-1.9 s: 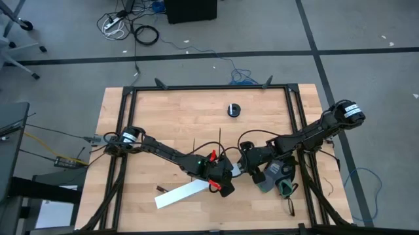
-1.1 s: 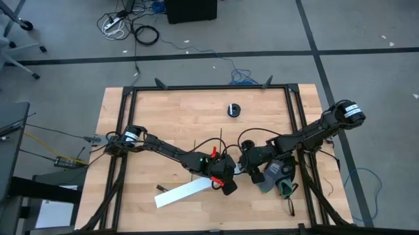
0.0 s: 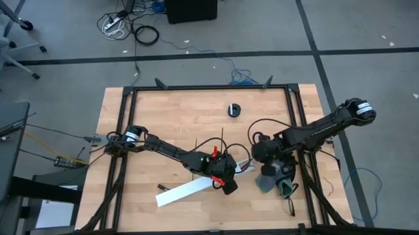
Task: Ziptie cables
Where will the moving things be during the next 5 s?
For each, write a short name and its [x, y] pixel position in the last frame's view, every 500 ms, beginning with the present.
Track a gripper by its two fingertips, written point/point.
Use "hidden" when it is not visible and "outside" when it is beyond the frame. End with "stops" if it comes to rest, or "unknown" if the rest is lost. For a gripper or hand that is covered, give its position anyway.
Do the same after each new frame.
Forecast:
white slotted cable duct: [206, 183] [204, 185] [203, 187] [205, 192] [206, 188] [205, 179] [204, 172] [203, 165] stops
red and black cable bundle: [207, 178] [206, 180] [204, 183] [206, 187] [207, 184] [207, 175] [207, 169] [206, 162] stops
black zip tie: [194, 159] [192, 162] [191, 164] [192, 172] [196, 167] [199, 155] [201, 148] [202, 140] stops
black zip tie: [222, 149] [220, 151] [217, 153] [216, 156] [222, 154] [227, 150] [229, 147] [230, 144] stops
robot's left gripper: [231, 173]/[231, 173] [231, 173]/[231, 173] [230, 175]/[230, 175] [232, 179]/[232, 179] [234, 174]/[234, 174] [240, 167]/[240, 167] [241, 167]/[241, 167] [232, 158]/[232, 158] [205, 163]/[205, 163] [168, 162]/[168, 162] [150, 157]/[150, 157]
robot's right gripper: [256, 161]/[256, 161] [253, 166]/[253, 166] [249, 168]/[249, 168] [249, 169]/[249, 169] [250, 172]/[250, 172] [247, 172]/[247, 172] [246, 170]/[246, 170] [242, 171]/[242, 171] [237, 175]/[237, 175] [244, 176]/[244, 176] [254, 181]/[254, 181]

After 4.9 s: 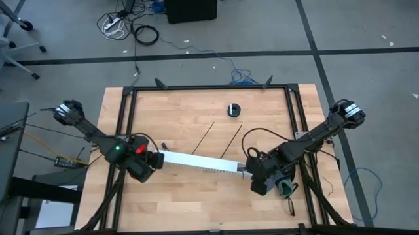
robot's left gripper: [154, 158]/[154, 158] [147, 158]/[147, 158] [152, 154]/[152, 154] [159, 154]/[159, 154] [159, 155]/[159, 155] [162, 156]/[162, 156] [163, 153]/[163, 153] [159, 153]/[159, 153] [152, 155]/[152, 155] [182, 157]/[182, 157] [200, 154]/[202, 160]
robot's right gripper: [251, 180]/[251, 180] [258, 180]/[258, 180] [259, 180]/[259, 180] [260, 178]/[260, 178] [261, 176]/[261, 176] [260, 175]/[260, 175] [259, 175]/[259, 175] [259, 176]/[259, 176] [259, 177]/[259, 177] [258, 178]/[258, 178] [254, 181]/[254, 181]

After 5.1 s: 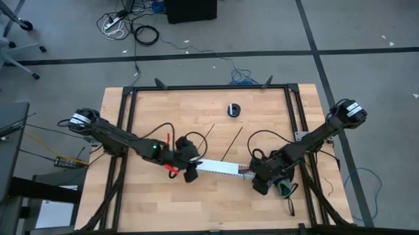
robot's left gripper: [200, 155]/[202, 161] [200, 160]/[201, 165] [206, 162]/[206, 168] [221, 162]/[220, 173] [229, 168]/[228, 178] [232, 161]/[232, 172] [238, 161]/[241, 172] [236, 158]/[238, 170] [227, 162]/[228, 175] [226, 160]/[226, 173] [222, 164]/[223, 175]
robot's right gripper: [253, 182]/[253, 182] [249, 182]/[249, 182] [248, 179]/[248, 179] [262, 173]/[262, 173] [264, 179]/[264, 179] [262, 179]/[262, 179] [263, 180]/[263, 180] [262, 180]/[262, 180] [258, 180]/[260, 178] [256, 180]/[258, 176] [254, 179]/[255, 175]

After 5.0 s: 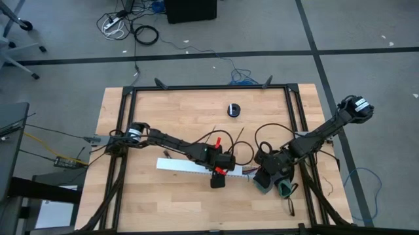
white slotted cable duct: [206, 168] [205, 170] [204, 173] [202, 175] [200, 175] [197, 178] [194, 182] stops
red and black cable bundle: [210, 166] [208, 168] [206, 170] [204, 171] [202, 171] [199, 174] [196, 178] stops
black zip tie: [205, 144] [201, 146] [196, 149] [193, 150] [192, 151] [187, 154] [181, 158] stops
black zip tie: [233, 146] [229, 145] [225, 145] [222, 145] [221, 146] [217, 149] [212, 153] stops
robot's right gripper: [254, 179]/[255, 175] [253, 179]/[255, 175] [255, 161]/[256, 159] [257, 163]/[257, 163] [250, 171]/[250, 171] [247, 170]/[247, 170] [242, 168]/[242, 168] [243, 168]/[243, 168] stops

